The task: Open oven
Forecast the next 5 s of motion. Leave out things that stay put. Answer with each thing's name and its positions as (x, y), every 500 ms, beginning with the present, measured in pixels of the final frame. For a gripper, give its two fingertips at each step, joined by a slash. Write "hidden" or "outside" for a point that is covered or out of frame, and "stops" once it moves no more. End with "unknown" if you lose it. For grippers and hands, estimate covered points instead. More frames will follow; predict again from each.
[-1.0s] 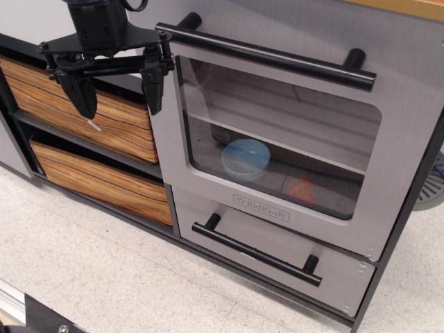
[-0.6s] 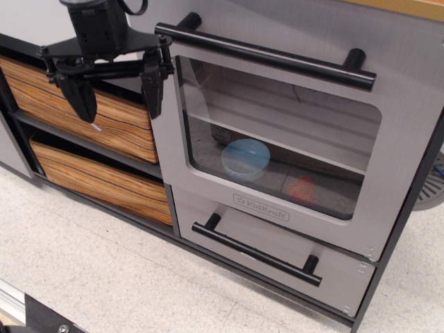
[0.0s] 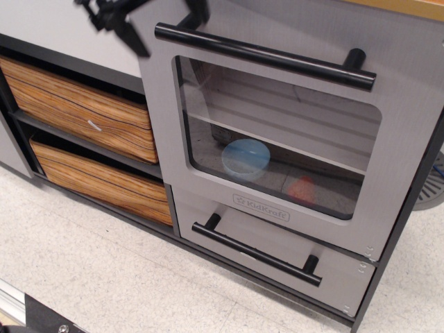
gray oven door with window and black handle: (277, 112) (274, 114) (271, 116) (266, 120) (258, 126) (256, 129) (254, 131) (253, 134) (251, 137) (248, 159) (246, 189)
black robot gripper: (147, 56)/(204, 22) (159, 73)/(212, 34) (171, 89)/(220, 47) (170, 103)/(218, 59) (110, 118)/(169, 86) (44, 156)/(110, 133) (33, 155)/(99, 134) (35, 145)/(101, 123) (37, 134)/(103, 113) (36, 157)/(102, 135) (50, 187)/(114, 161)

